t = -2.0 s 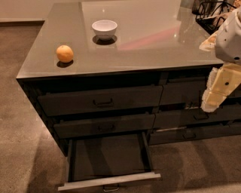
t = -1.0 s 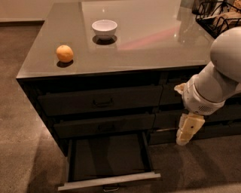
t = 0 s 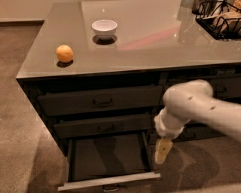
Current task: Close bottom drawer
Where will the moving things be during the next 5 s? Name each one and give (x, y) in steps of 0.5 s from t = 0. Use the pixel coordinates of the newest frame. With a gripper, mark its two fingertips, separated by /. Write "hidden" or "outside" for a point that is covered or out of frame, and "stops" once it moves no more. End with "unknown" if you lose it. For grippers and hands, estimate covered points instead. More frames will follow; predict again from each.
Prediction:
robot gripper: (155, 119)/(159, 162) (151, 123)/(154, 164) (146, 127)/(150, 165) (138, 144)/(145, 181) (139, 145)/(146, 182) (140, 149)/(144, 184) (140, 153)/(142, 187) (138, 154)/(141, 188) (134, 158)/(138, 191) (132, 161)/(134, 185) (130, 159)/(132, 181)

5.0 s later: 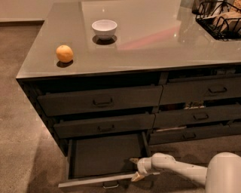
dark gray drawer with metal handle: (109, 161) (108, 159) (108, 158) (108, 158) (108, 158) (108, 158) (108, 158) (108, 158) (108, 158) (108, 155) (108, 154)
robot gripper: (130, 159)/(132, 181) (130, 155)/(132, 176) (132, 152)/(133, 175) (136, 160)/(138, 185) (134, 177)/(135, 188) (131, 188)/(131, 190) (128, 190)/(128, 191) (128, 184)/(128, 186) (128, 174)/(128, 176) (128, 172)/(128, 174) (125, 169)/(125, 171)

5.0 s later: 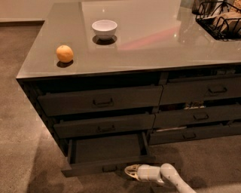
dark gray drawer with metal handle: (108, 154) (108, 152) (108, 151) (107, 149) (107, 148) (107, 147) (107, 146) (107, 145) stops
robot gripper: (125, 169)/(125, 171) (122, 163)/(122, 165) (119, 159)/(119, 160) (118, 155)/(118, 157) (116, 152)/(116, 153) (118, 150)/(118, 152) (120, 149)/(120, 150) (121, 146)/(121, 147) (120, 142)/(120, 144) (119, 140)/(119, 142) (118, 139)/(118, 141)

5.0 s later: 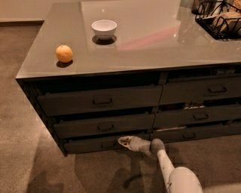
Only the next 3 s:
robot gripper: (118, 139)/(118, 141) (118, 139)/(118, 141) (118, 139)/(118, 141) (118, 139)/(118, 141) (118, 139)/(118, 141) (119, 139)/(118, 142) (124, 133)/(121, 145)

